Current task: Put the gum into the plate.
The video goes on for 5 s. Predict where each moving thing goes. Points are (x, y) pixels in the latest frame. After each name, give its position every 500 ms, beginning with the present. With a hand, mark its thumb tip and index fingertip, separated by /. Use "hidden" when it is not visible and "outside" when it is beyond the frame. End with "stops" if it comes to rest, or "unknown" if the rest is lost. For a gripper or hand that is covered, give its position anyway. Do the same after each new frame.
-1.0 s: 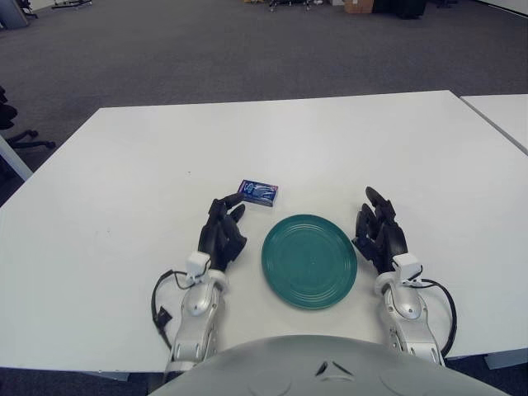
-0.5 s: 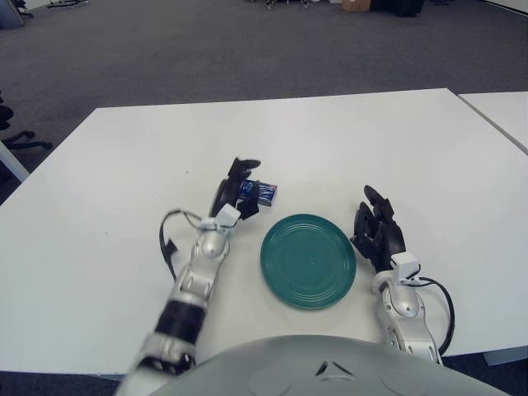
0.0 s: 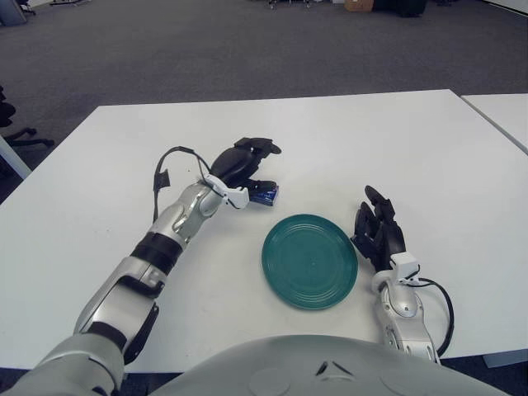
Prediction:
blue gum pack: (257, 193) (257, 193) (258, 193) (258, 194) (259, 193) (254, 184) (252, 185) (256, 181) (264, 161) (281, 175) (299, 202)
left robot hand: (275, 185)/(280, 152) (276, 200)/(286, 169) (271, 214)/(283, 184) (259, 214)/(273, 184) (255, 210)/(267, 181) (248, 196)/(261, 172) (246, 194)/(258, 173) (248, 191)/(263, 170) (254, 170)/(273, 149) (269, 183)/(290, 161) (284, 207)/(312, 186)

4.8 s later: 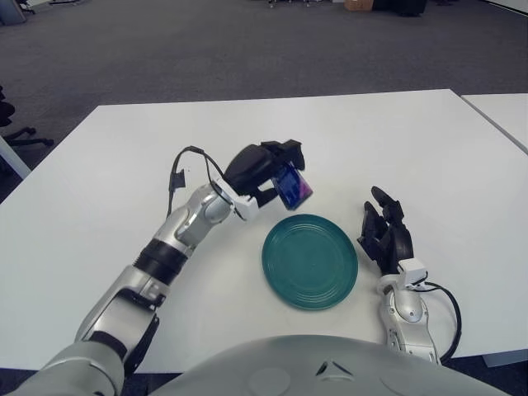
blue gum pack: (290, 184) (311, 230) (301, 250) (308, 252) (314, 254) (319, 256) stops
left robot hand: (277, 191)/(301, 168) (295, 230)/(328, 214) (291, 244)/(319, 238) (294, 252)/(329, 226) (296, 259)/(338, 215) (299, 265)/(344, 202) (281, 226)/(299, 181) (255, 188)/(256, 172) (238, 215)/(243, 183) (231, 227)/(238, 196) (229, 224)/(238, 197)

